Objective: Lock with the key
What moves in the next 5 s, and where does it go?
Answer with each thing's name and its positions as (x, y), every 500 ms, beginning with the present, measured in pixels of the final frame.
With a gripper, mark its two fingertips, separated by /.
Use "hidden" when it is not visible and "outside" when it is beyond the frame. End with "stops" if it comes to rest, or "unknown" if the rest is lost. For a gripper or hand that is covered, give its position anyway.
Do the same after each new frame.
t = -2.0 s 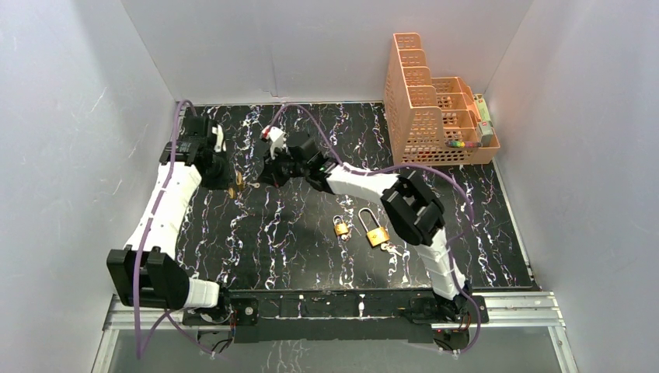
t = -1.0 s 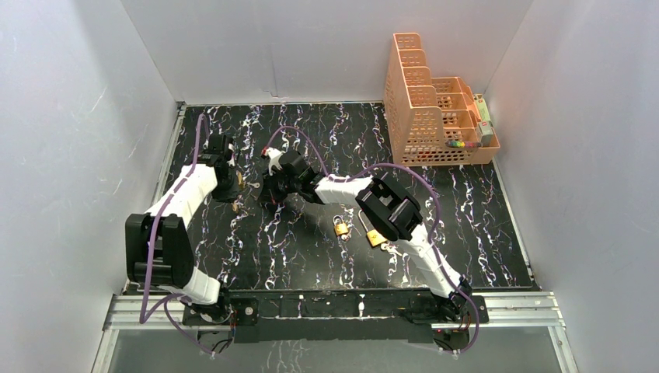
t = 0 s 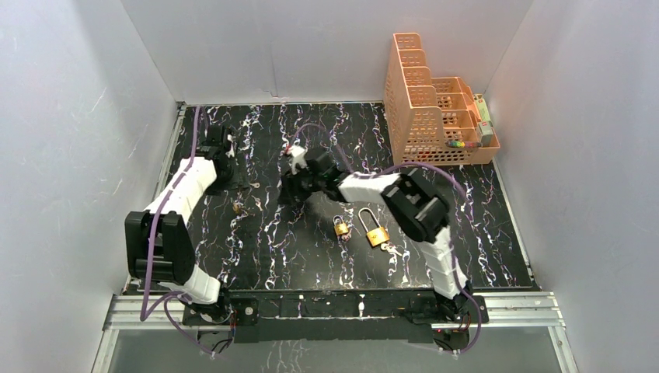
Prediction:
small brass padlock: (341, 227) (343, 229) (345, 232) hidden (312, 205) (314, 198) (317, 191) (320, 185) (319, 176) (319, 162) (318, 155)
robot's left gripper: (219, 193)/(242, 189) (214, 166)/(245, 159) (218, 165)/(249, 159) (218, 165)/(250, 159) (262, 158)/(282, 154) (296, 165)/(305, 161) (303, 174)/(311, 170) (307, 179)/(315, 176) (314, 177)/(314, 177) (310, 158)/(310, 158) (307, 148)/(308, 149)
robot's right gripper: (277, 201)/(287, 193) (310, 206)/(329, 196) (337, 228)/(353, 222) (336, 233)/(346, 229) (313, 217)/(320, 209) (313, 201)/(318, 191) (318, 197)/(323, 186) (319, 191)/(324, 181) (317, 188)/(322, 177) (346, 157)/(357, 130) (332, 165)/(331, 142)

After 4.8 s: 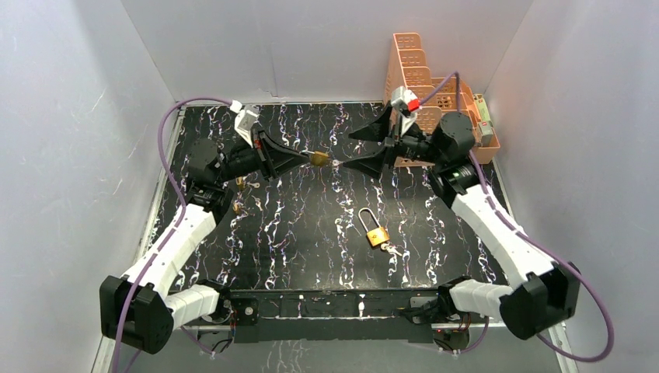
small brass padlock: (318, 159) (318, 151) (319, 145) (325, 143) (323, 143) (320, 143) (317, 144) (314, 142) (316, 142) (325, 150) (327, 151)
robot's left gripper: (308, 155)/(309, 156) (307, 146)/(308, 148) (308, 145)/(309, 147) (298, 133)/(302, 157) (301, 136)/(304, 151) (306, 144)/(307, 154) (306, 148)/(306, 149) (310, 146)/(310, 148) (313, 144)/(313, 145) (317, 144)/(317, 145) (323, 151)/(323, 152)
robot's right gripper: (343, 161)/(348, 135) (328, 165)/(326, 144) (319, 154)/(318, 145) (325, 145)/(325, 144) (326, 150)/(325, 149) (323, 149)/(323, 148) (319, 148)/(319, 148) (314, 146)/(314, 145) (313, 145)/(312, 144) (315, 149)/(314, 143) (332, 155)/(331, 141)

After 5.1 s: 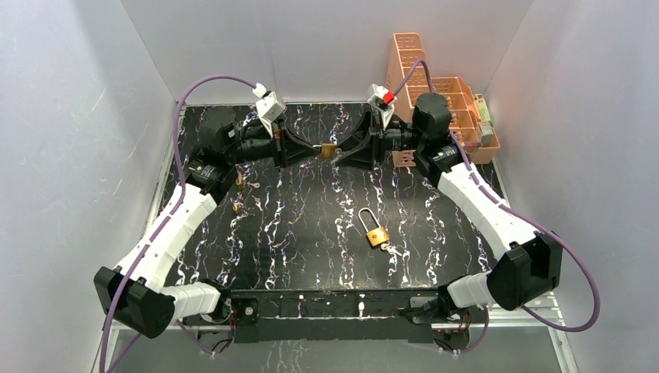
small brass padlock: (326, 150) (327, 152) (324, 152) hidden hidden hidden (238, 154) (239, 162) stops
robot's left gripper: (319, 149)/(320, 150) (319, 150)/(320, 151) (318, 150)/(318, 151) (282, 125)/(283, 126) (239, 142)/(240, 142) (231, 142)/(232, 143) (236, 155)/(237, 155) (236, 162)/(238, 162) (235, 163)/(238, 163) (231, 162)/(243, 162) (221, 122)/(238, 121)
robot's right gripper: (335, 161)/(334, 149) (336, 156)/(336, 152) (336, 156)/(336, 152) (353, 146)/(354, 144) (279, 143)/(282, 140) (259, 147)/(262, 146) (257, 159)/(259, 157) (249, 162)/(252, 160) (248, 160)/(251, 158) (249, 169)/(261, 160) (276, 137)/(278, 135)

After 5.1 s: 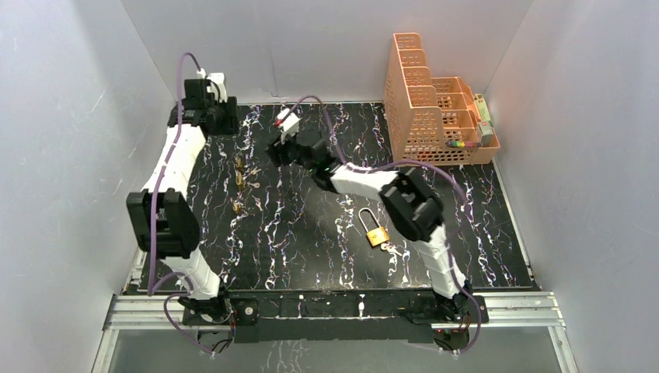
large long-shackle brass padlock: (375, 231) (375, 231) (375, 231) (375, 231) (375, 231) (375, 231) (375, 231) (354, 203) (330, 176) stops
robot's left gripper: (221, 129)/(238, 128) (226, 127)/(246, 126) (233, 129)/(252, 128) (234, 129)/(253, 129) (233, 129)/(253, 129) (233, 130)/(254, 129) (233, 130)/(255, 130) (251, 132)/(269, 134) (290, 160)/(293, 168) (301, 157)/(301, 172) (310, 157)/(309, 166)
robot's right gripper: (266, 149)/(277, 140) (334, 163)/(334, 163) (370, 180)/(380, 177) (384, 189)/(384, 189) (367, 229)/(393, 221) (366, 243)/(391, 235) (369, 242)/(384, 235) (352, 236)/(365, 227) (345, 191)/(349, 183) (344, 190)/(342, 183) (345, 189)/(342, 182)

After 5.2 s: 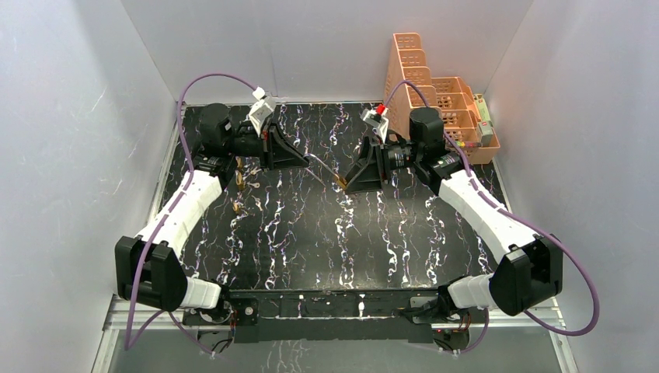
large long-shackle brass padlock: (331, 174) (326, 171) (321, 167) (319, 168) (319, 167) (319, 167) (317, 164) (314, 159) (317, 166) stops
robot's left gripper: (310, 162)/(309, 164) (313, 155)/(313, 156) (309, 151)/(309, 153) (306, 149)/(306, 151) (306, 149)/(306, 151) (305, 144)/(305, 146) (298, 143)/(298, 147) (295, 156)/(292, 169) (291, 148)/(286, 176) (297, 149)/(291, 169) (302, 149)/(296, 167)
robot's right gripper: (344, 189)/(342, 181) (339, 171)/(346, 157) (345, 179)/(354, 152) (321, 197)/(328, 163) (313, 180)/(320, 158) (313, 178)/(314, 174) (310, 179)/(310, 174) (325, 177)/(326, 172) (329, 181)/(329, 177) stops

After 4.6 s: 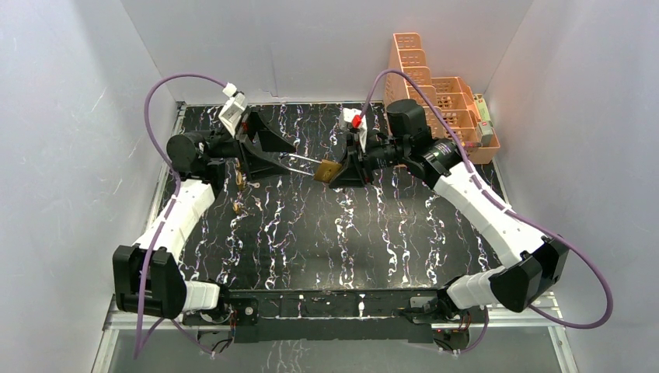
large long-shackle brass padlock: (317, 168) (316, 169) (315, 169) (318, 161) (319, 145) (319, 145) (318, 143) (316, 139) (322, 147) (328, 156) (332, 160)
robot's left gripper: (296, 149)/(291, 169) (302, 149)/(296, 167) (307, 151)/(303, 164) (308, 150)/(308, 152) (305, 136)/(305, 138) (303, 136)/(303, 138) (302, 135)/(302, 137) (301, 132)/(301, 134) (291, 132)/(289, 171) (294, 156)/(289, 184) (302, 173)/(301, 175)
robot's right gripper: (328, 182)/(328, 179) (327, 183)/(327, 180) (326, 183)/(327, 180) (326, 184)/(329, 158) (334, 170)/(341, 135) (326, 159)/(325, 129) (321, 160)/(317, 134) (312, 146)/(311, 141) (328, 157)/(327, 152) (336, 167)/(334, 162) (333, 162)/(330, 158)

